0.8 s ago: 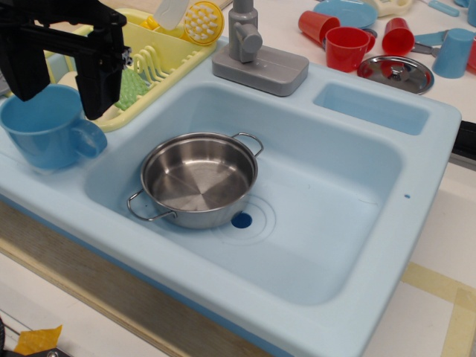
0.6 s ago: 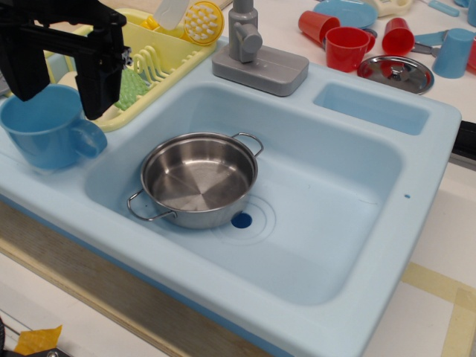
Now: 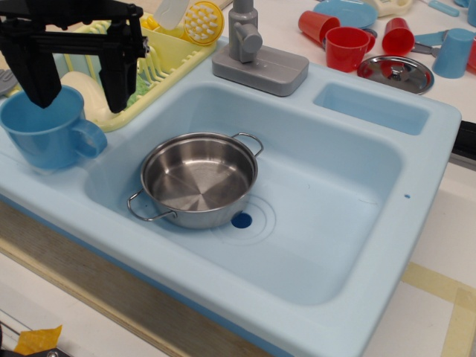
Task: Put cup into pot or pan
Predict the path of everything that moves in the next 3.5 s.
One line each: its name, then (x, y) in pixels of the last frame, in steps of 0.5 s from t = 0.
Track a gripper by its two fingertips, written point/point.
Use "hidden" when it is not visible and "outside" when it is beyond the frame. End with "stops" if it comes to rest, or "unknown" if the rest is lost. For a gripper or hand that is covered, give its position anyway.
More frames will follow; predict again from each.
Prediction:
blue plastic cup: (49, 128) (49, 128) (49, 128) (71, 124) (144, 149) (189, 159) (213, 177) (213, 177)
black robot gripper: (45, 106)/(117, 112) (44, 122)/(111, 120) (65, 138)/(97, 140) (92, 133)/(119, 139) (164, 159)/(188, 166) (205, 172)/(227, 180) (213, 170)/(248, 182) (203, 167)/(258, 185)

